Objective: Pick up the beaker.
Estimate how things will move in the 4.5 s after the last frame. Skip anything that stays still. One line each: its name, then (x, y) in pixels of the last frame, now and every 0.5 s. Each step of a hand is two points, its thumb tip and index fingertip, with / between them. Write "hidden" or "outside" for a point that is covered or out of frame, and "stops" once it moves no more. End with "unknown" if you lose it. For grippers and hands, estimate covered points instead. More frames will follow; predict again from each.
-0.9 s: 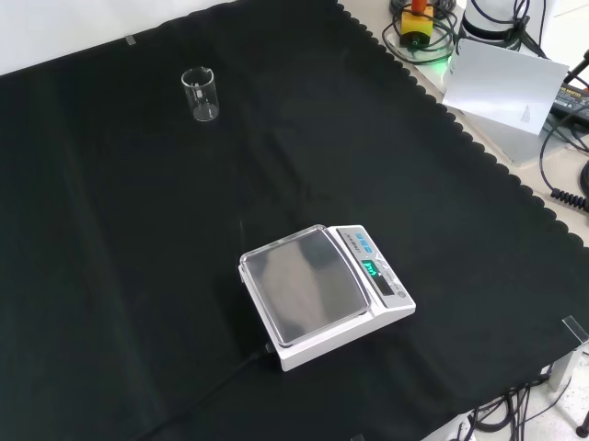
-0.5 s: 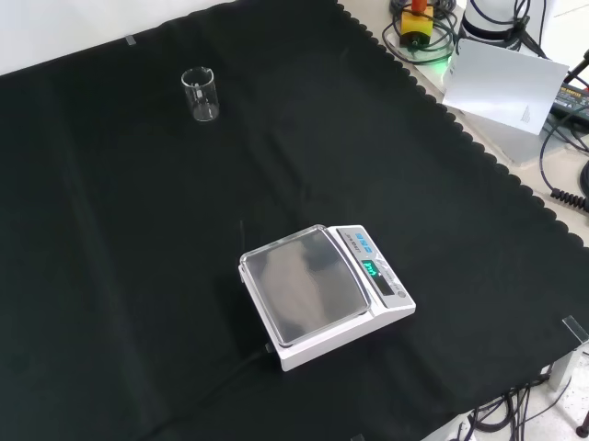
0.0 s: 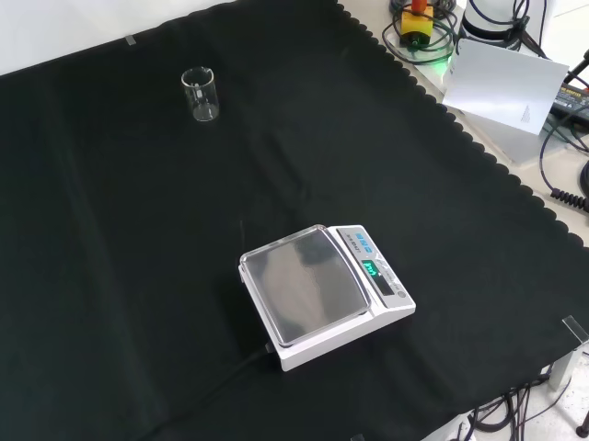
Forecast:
white and black robot hand: outside outside outside outside (243, 54)/(172, 19) (240, 70)/(171, 37) (226, 84)/(160, 53) (205, 93)/(145, 61) (205, 107)/(145, 80) (212, 113)/(161, 96)

